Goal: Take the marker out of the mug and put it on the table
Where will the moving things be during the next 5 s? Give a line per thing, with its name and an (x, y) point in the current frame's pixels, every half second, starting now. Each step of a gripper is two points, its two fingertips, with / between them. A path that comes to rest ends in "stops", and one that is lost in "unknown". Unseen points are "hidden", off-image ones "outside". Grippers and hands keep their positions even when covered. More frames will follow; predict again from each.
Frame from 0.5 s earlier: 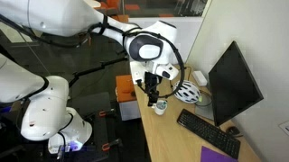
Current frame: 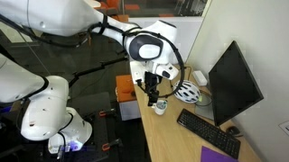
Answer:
green-capped marker: (163, 106) (163, 106) (163, 106) (163, 106) (163, 106) (163, 106) (163, 106) (163, 106) (163, 105) (166, 105) (167, 116)
gripper: (150, 105)/(147, 93) (162, 100)/(156, 89) (164, 101)/(157, 92) (165, 102)/(157, 93) (162, 102)/(156, 96) (160, 105)/(159, 103) (163, 107)/(160, 104) (164, 107)/(162, 104) (165, 106)/(163, 104) (166, 103)/(164, 101) (171, 118)/(170, 115)

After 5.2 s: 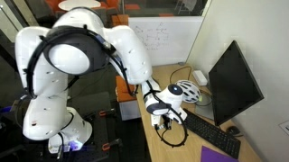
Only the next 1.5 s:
green-capped marker: (166, 123) (166, 127) (166, 131) (166, 134)
gripper: (166, 127)/(165, 124) (164, 131)/(164, 129) (170, 136)/(171, 127) (174, 120)/(172, 109)

